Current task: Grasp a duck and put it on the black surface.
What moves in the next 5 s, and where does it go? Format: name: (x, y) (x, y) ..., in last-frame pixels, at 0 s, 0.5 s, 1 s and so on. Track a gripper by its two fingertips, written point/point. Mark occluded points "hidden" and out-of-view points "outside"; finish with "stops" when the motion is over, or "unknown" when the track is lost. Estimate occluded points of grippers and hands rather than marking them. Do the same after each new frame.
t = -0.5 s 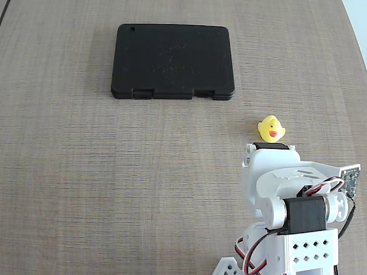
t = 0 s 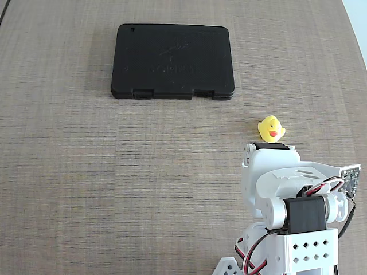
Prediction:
yellow rubber duck: (271, 129) (271, 129) (271, 129) (271, 129) (271, 130) (271, 133) (226, 99) (181, 65) (176, 58) (171, 52) (171, 51)
gripper: (247, 160)/(247, 160) (247, 160)/(247, 160) (250, 130)/(254, 105) (265, 140)/(272, 109) (268, 148)/(274, 120) (270, 143)/(271, 136) (244, 89)/(244, 82) (187, 72)/(186, 65) (179, 63)/(178, 57) (178, 62)/(176, 49) (218, 34)/(224, 6)

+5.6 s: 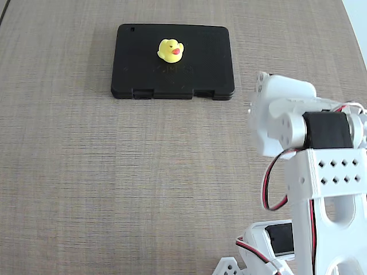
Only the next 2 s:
gripper: (257, 108)/(257, 106) (245, 147)/(245, 147) (251, 150)/(251, 150) (259, 152)/(259, 152) (258, 156)/(258, 155)

